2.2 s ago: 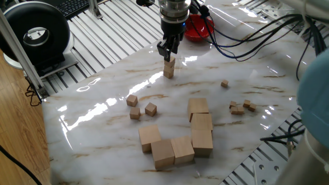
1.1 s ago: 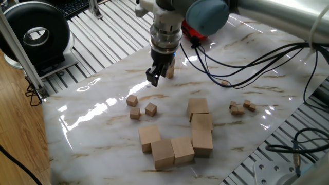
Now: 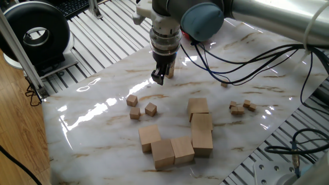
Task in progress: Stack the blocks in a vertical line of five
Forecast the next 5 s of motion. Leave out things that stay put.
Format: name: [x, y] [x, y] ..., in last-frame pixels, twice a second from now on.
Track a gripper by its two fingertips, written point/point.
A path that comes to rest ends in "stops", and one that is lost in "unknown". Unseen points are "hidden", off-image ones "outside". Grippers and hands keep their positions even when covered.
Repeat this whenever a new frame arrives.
gripper: [160, 84]/[166, 75] [158, 88]/[163, 79] [157, 89]/[161, 80] [154, 93]/[159, 84] [147, 106]/[152, 97] [146, 110]/[152, 101] [149, 113]/[154, 104] [150, 115]/[155, 105] [148, 115]/[154, 106] [148, 113]/[154, 104] [147, 112]/[153, 103]

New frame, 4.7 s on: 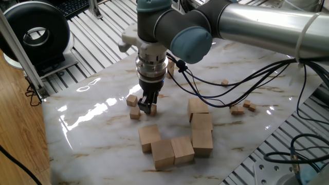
small wooden cube: [151, 109] [151, 109] [151, 109] [151, 109] [151, 109] [151, 109] [151, 109] [151, 109] [151, 109] [151, 107] [156, 97]
gripper: [148, 113]/[154, 103] [147, 112]/[153, 102] [148, 111]/[154, 101] [147, 112]/[153, 103] [147, 112]/[154, 102] [148, 111]/[154, 101] [147, 113]/[153, 103] [146, 113]/[153, 104] [147, 113]/[152, 105] [147, 110]/[150, 106] [150, 103]/[153, 98]

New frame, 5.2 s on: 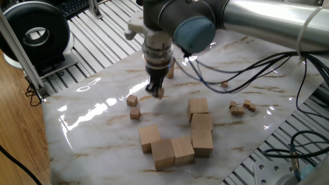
small wooden cube: [159, 92] [169, 80] [168, 82] [167, 81] [167, 77] [168, 73] [172, 67] [177, 61] [181, 56] [179, 54] [177, 52]
gripper: [156, 95]/[158, 91] [166, 84]/[168, 79] [166, 86]/[168, 80] [164, 85]/[167, 79] [162, 81]/[165, 75] [164, 78]/[167, 73] [173, 68]/[175, 62] [180, 60]/[182, 55] [178, 59]/[180, 54] [176, 57]/[178, 52] [173, 54]/[176, 50]

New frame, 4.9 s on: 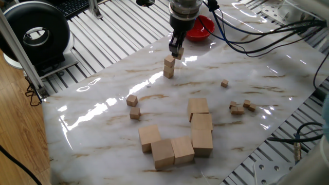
small wooden cube: [178, 53] [173, 50] [171, 51] [170, 52] [170, 53] [170, 54] [170, 54] [170, 55] stops
gripper: [174, 55]/[177, 50] [169, 52]/[172, 48] [166, 53]/[170, 49] [166, 54]/[169, 50] [166, 54]/[170, 51] [166, 54]/[169, 51] [166, 55]/[169, 52] [166, 56]/[170, 53] stops

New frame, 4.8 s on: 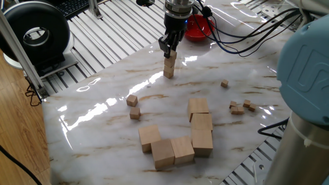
gripper: [166, 57]/[171, 54] [167, 58]/[173, 53] [167, 58]/[174, 53] [167, 59]/[174, 53] [169, 58]/[176, 50] [170, 56]/[177, 47] [163, 57]/[171, 47] [153, 73]/[161, 62] [149, 81]/[157, 71] [153, 85]/[159, 75] [157, 87]/[160, 75]

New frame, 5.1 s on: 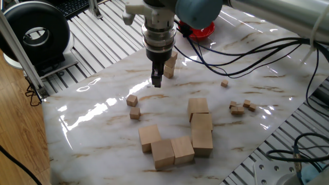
gripper: [158, 87]/[161, 74] [163, 83]/[163, 69] [157, 89]/[159, 75] [147, 95]/[151, 83] [141, 97]/[146, 84] [138, 98]/[143, 85] [130, 93]/[135, 81] [126, 93]/[132, 84] [126, 96]/[133, 87] [124, 98]/[130, 89] [124, 99]/[131, 90]

